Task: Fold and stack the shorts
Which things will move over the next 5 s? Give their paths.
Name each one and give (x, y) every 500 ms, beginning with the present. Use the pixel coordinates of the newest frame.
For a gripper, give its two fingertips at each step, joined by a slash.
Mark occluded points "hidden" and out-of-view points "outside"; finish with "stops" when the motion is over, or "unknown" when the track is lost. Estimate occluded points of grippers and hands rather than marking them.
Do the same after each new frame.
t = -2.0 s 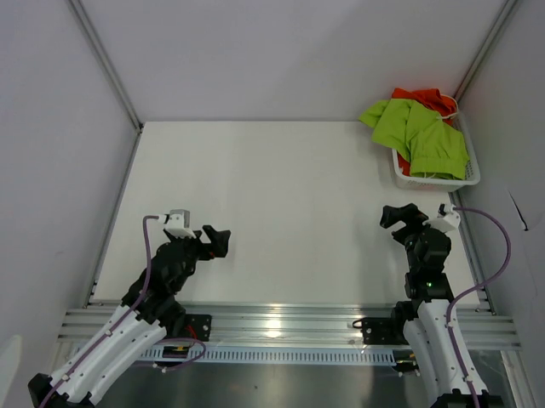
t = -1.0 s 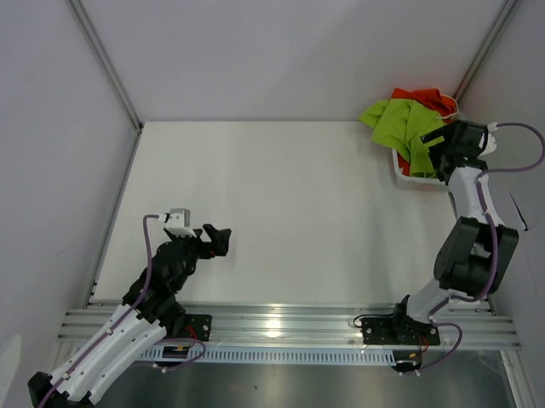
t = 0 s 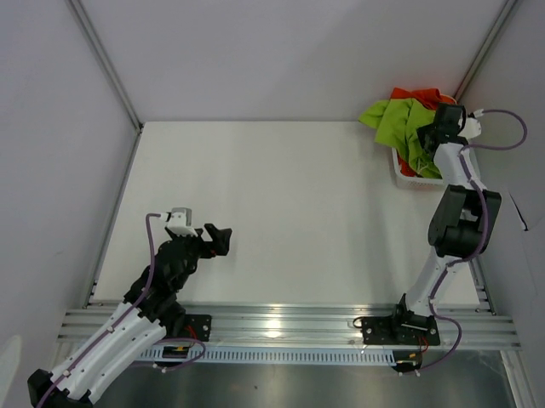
lime green shorts: (410, 134) (393, 128) (339, 197) (296, 211) (283, 216) (283, 216) (283, 216) (283, 216) (286, 220) (294, 220) (297, 219)
robot's left gripper: (203, 229)/(230, 229) (203, 228)/(229, 228) (200, 226)/(226, 227) (207, 228)/(232, 228) (218, 231)/(242, 232) (230, 243)/(254, 247) (236, 255)/(261, 264) (238, 262)/(263, 273) (251, 276)/(260, 281) (244, 277)/(268, 284) (245, 291)/(268, 283)
robot's right gripper: (422, 135)/(422, 135) (433, 46)/(433, 46) (302, 152)/(302, 152) (272, 158)/(297, 161) (316, 211)/(342, 209) (338, 218)/(355, 225) (333, 219)/(335, 220) (336, 220)/(336, 220) (340, 222)/(340, 222) (349, 221)/(349, 221) (354, 222)/(354, 222)

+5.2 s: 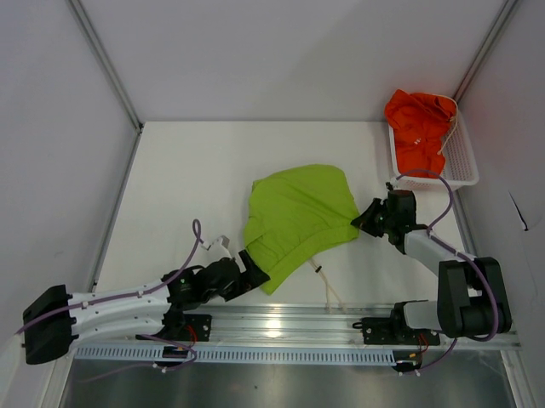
lime green shorts: (298, 218) (300, 217) (306, 207) (289, 215) (290, 223) (276, 189) (268, 201) (284, 279) (282, 271) (277, 229) (277, 224)
robot's left gripper: (247, 287)/(268, 277) (266, 280)/(278, 272) (257, 243)/(257, 243) (211, 173)/(211, 173) (197, 172)/(197, 172) (207, 117)/(207, 117) (128, 209)/(128, 209) (208, 153)/(208, 153) (225, 191)/(225, 191) (213, 149)/(225, 127) (211, 188)/(229, 170)
robot's right gripper: (354, 222)/(354, 222) (353, 221)/(353, 221) (352, 222)/(352, 222) (371, 173)/(371, 173) (364, 168)/(364, 168) (344, 108)/(344, 108) (388, 198)/(388, 198) (351, 167)/(351, 167) (331, 182)/(331, 182) (336, 124)/(341, 142) (308, 170)/(323, 176)

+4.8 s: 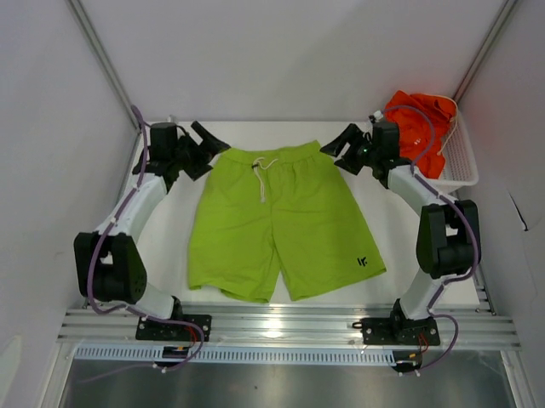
lime green shorts: (277, 224) (277, 224) (277, 224) (278, 224) (278, 224) (276, 221) (270, 223) (293, 223) stops
robot's left gripper: (213, 166)/(229, 147) (200, 214)/(220, 196) (203, 211)/(223, 194) (225, 179)/(245, 165) (239, 170)/(258, 157) (230, 176)/(248, 161) (211, 204)/(226, 184) (220, 208)/(238, 189) (208, 191)/(230, 175) (207, 222)/(231, 208) (195, 238)/(217, 222)
robot's right gripper: (322, 150)/(335, 161) (286, 227)/(294, 226) (279, 246)/(280, 246) (301, 238)/(302, 238) (344, 251)/(344, 251) (346, 238)/(346, 238) (335, 199)/(335, 199) (332, 152)/(332, 152) (337, 192)/(346, 194) (332, 247)/(344, 250) (321, 282)/(336, 283)

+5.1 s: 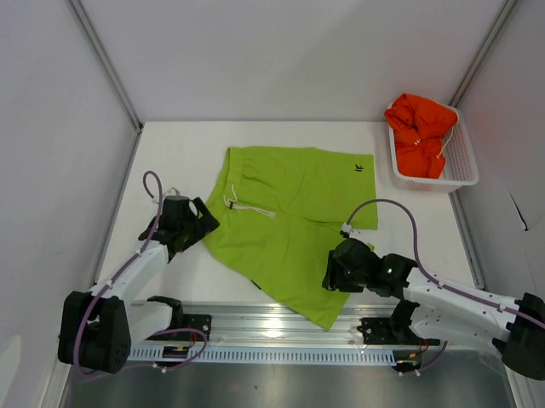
lime green shorts: (296, 223) (296, 221) (290, 194) (291, 190) (291, 192) (291, 192) (291, 192) (291, 192) (290, 193) (285, 199) (277, 207)
robot's left gripper: (195, 239)/(217, 223) (198, 239)/(218, 224) (206, 221)/(222, 205) (202, 222)/(218, 205) (197, 218)/(213, 201) (187, 221)/(202, 203) (194, 217)/(204, 204) (197, 211)/(201, 206) (198, 209)/(198, 209) (194, 215)/(194, 215) (188, 237)/(188, 237)
robot's right gripper: (323, 284)/(338, 285) (331, 268)/(341, 270) (317, 211)/(322, 213) (339, 234)/(346, 236) (332, 252)/(348, 255) (326, 272)/(346, 271) (326, 282)/(342, 285) (325, 279)/(327, 280) (328, 281)/(328, 281) (328, 289)/(328, 289) (336, 266)/(336, 266)

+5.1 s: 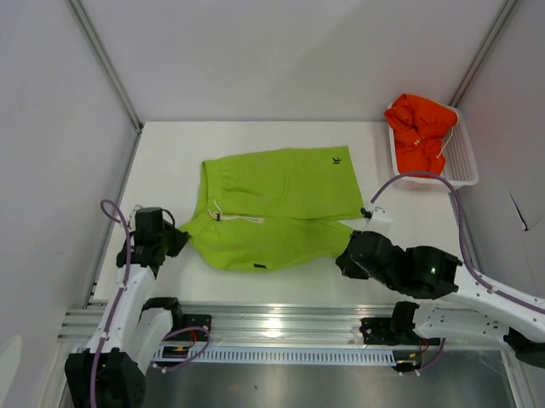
lime green shorts: (276, 208) (281, 194) (276, 190) (279, 178) (278, 173) (274, 162) (272, 162) (271, 165) (275, 176) (288, 188) (292, 193)
robot's left gripper: (187, 237)/(187, 237) (178, 202)/(178, 202) (178, 188)/(178, 188) (182, 170)/(182, 170) (188, 159)/(188, 159) (192, 149)/(190, 125) (184, 132)/(186, 106) (175, 166)/(180, 139) (172, 177)/(180, 150) (189, 205)/(200, 180) (181, 203)/(192, 179)
robot's right gripper: (338, 259)/(338, 259) (359, 203)/(359, 203) (345, 167)/(345, 167) (343, 131)/(343, 131) (343, 127)/(343, 127) (332, 118)/(337, 122) (324, 128)/(341, 138) (293, 171)/(295, 172) (300, 213)/(300, 213) (327, 182)/(332, 184) (255, 174)/(270, 182)

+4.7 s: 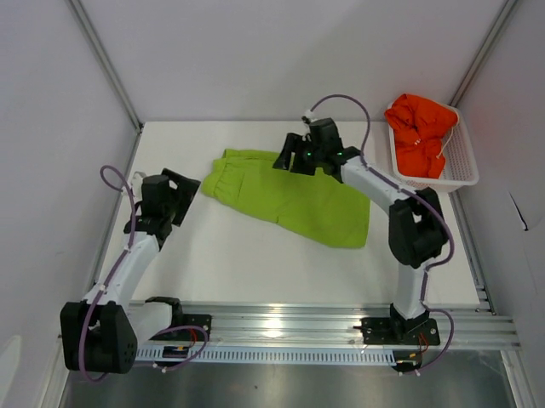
lime green shorts: (295, 195) (289, 190) (300, 224) (318, 220) (325, 215) (325, 215) (328, 215) (332, 211) (333, 205) (332, 203) (331, 201)
robot's left gripper: (186, 207)/(198, 183) (178, 203)/(190, 179) (180, 206)/(192, 182) (193, 214)/(209, 194) (220, 206)/(237, 192) (232, 205)/(245, 194) (241, 203)/(245, 199) (243, 204)/(243, 204) stops
robot's right gripper: (276, 166)/(292, 170) (245, 169)/(258, 178) (236, 226)/(253, 226) (274, 229)/(293, 226) (310, 211)/(330, 214) (265, 227)/(290, 224) (233, 238)/(256, 224) (244, 235)/(262, 224) (252, 224)/(264, 219) (253, 216)/(266, 212) (247, 211)/(260, 207)

